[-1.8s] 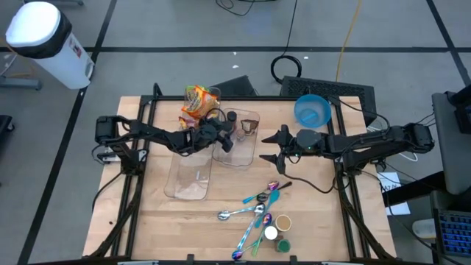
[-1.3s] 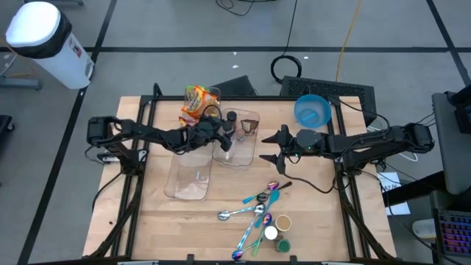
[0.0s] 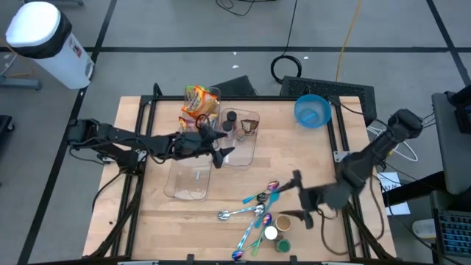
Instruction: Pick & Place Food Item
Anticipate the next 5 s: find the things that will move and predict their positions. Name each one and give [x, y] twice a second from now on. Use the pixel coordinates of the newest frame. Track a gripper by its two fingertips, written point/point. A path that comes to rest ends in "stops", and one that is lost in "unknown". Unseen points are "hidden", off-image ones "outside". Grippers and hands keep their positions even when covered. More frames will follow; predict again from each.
tan-lidded jar: [282, 222] [282, 222] [282, 222] [281, 221] [283, 206] [275, 179] [273, 174] [272, 174] [272, 174] [272, 173] [269, 166]
robot's left gripper: [227, 135]/[235, 148] [227, 135]/[235, 148] [227, 135]/[235, 147] [227, 135]/[235, 147] [229, 139]/[236, 150] [249, 149]/[251, 167] [269, 159]/[271, 177] [272, 167]/[271, 185] [272, 166]/[271, 184] [271, 162]/[272, 179] [271, 162]/[271, 176]
robot's right gripper: [279, 212]/[275, 194] [298, 222]/[295, 206] [288, 234]/[285, 219] [280, 231]/[276, 217] [282, 219]/[281, 205] [275, 185]/[277, 173] [271, 182]/[273, 170] stops

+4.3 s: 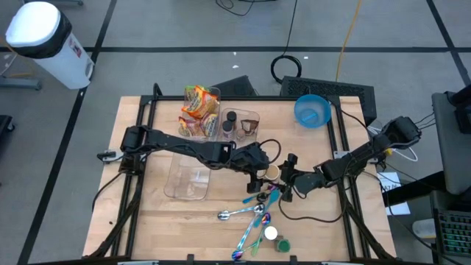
tan-lidded jar: [272, 174] [271, 171] [260, 157] [233, 141] stops
robot's left gripper: [270, 162]/[270, 180] [273, 164]/[273, 178] [261, 146]/[264, 161] [228, 131]/[234, 142] [224, 134]/[231, 143] [225, 133]/[233, 141] stops
robot's right gripper: [269, 182]/[271, 170] [269, 182]/[271, 170] [269, 188]/[272, 170] [270, 191]/[272, 173] [270, 189]/[272, 171] [270, 190]/[272, 171] [270, 190]/[272, 171] [272, 199]/[272, 180] [294, 233]/[288, 213] [289, 247]/[282, 227] [284, 260]/[277, 240]

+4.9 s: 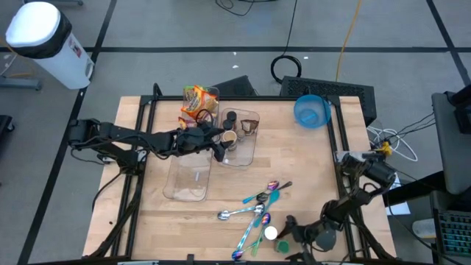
green-capped spice bottle: [282, 244] [280, 243] [289, 236] [273, 172] [260, 168] [257, 169] [256, 169] [247, 151] [241, 137] [244, 139] [244, 141]
robot's left gripper: [225, 130]/[233, 141] [225, 130]/[233, 141] [225, 130]/[233, 140] [234, 136]/[239, 150] [251, 150]/[252, 168] [258, 158]/[259, 175] [258, 160]/[258, 170] [245, 136]/[248, 147] [241, 130]/[246, 138] [244, 136]/[248, 144] [243, 136]/[248, 145]
robot's right gripper: [286, 260]/[278, 240] [281, 253]/[276, 238] [290, 246]/[286, 235] [271, 179]/[272, 169] [257, 174]/[259, 166] [257, 177]/[257, 168] [257, 177]/[257, 168] [258, 180]/[259, 164] [261, 177]/[262, 162] stops

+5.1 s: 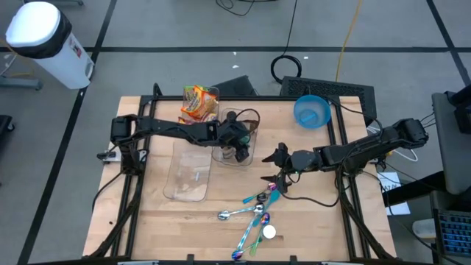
white-capped spice bottle: [269, 231] [269, 231] [269, 231] [269, 231] [268, 232] [267, 232] [267, 221] [259, 188] [253, 172] [252, 174] [250, 176]
robot's left gripper: [243, 135]/[249, 146] [241, 128]/[250, 144] [242, 144]/[246, 164] [240, 155]/[243, 177] [240, 153]/[243, 175] [240, 154]/[243, 175] [240, 154]/[244, 175] [241, 150]/[244, 171] [248, 157]/[250, 178] [251, 166]/[251, 187] [254, 163]/[254, 183]
robot's right gripper: [260, 177]/[262, 161] [261, 177]/[262, 161] [267, 196]/[264, 179] [287, 230]/[279, 213] [276, 242]/[268, 225] [268, 242]/[262, 227] [269, 237]/[265, 227] [258, 190]/[257, 180] [249, 182]/[249, 173] stops

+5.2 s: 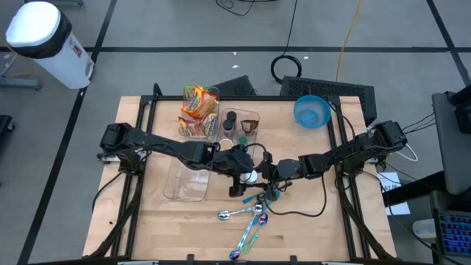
tan-lidded jar: [227, 147] [227, 147] hidden [227, 144] [227, 140] stops
white-capped spice bottle: [249, 177] [248, 177] [240, 164] [232, 154] [229, 150] [228, 150] [228, 152] stops
robot's left gripper: [254, 164]/[253, 185] [253, 170]/[254, 181] [243, 149]/[245, 161] [231, 144]/[234, 155] [227, 139]/[232, 148] [228, 142]/[233, 151] [229, 146]/[233, 154] [230, 148]/[235, 156] [229, 145]/[236, 157] [229, 139]/[235, 152] [230, 143]/[234, 156]
robot's right gripper: [249, 184]/[248, 174] [249, 184]/[249, 174] [251, 186]/[251, 167] [259, 183]/[258, 164] [259, 183]/[258, 164] [259, 183]/[258, 164] [259, 183]/[258, 163] [259, 183]/[258, 163] [259, 183]/[258, 164] [263, 188]/[263, 169] [276, 185]/[285, 174]

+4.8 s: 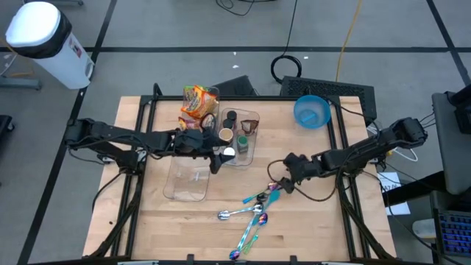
iridescent spoon with blue-tipped handle: [262, 192] [262, 192] [262, 192] [262, 192] [261, 192] [260, 190] [253, 180] [246, 177] stops
robot's left gripper: [230, 143]/[234, 156] [230, 143]/[234, 156] [230, 143]/[234, 156] [230, 143]/[234, 156] [230, 143]/[234, 155] [230, 143]/[234, 156] [230, 149]/[234, 161] [241, 172]/[243, 183] [242, 180]/[243, 187] [240, 182]/[241, 186] [237, 185]/[237, 186]
robot's right gripper: [276, 183]/[284, 171] [274, 186]/[282, 178] [276, 185]/[279, 180] [275, 182]/[278, 177] [274, 184]/[276, 180] [275, 182]/[275, 182] [269, 171]/[269, 171] [262, 169]/[262, 169] stops

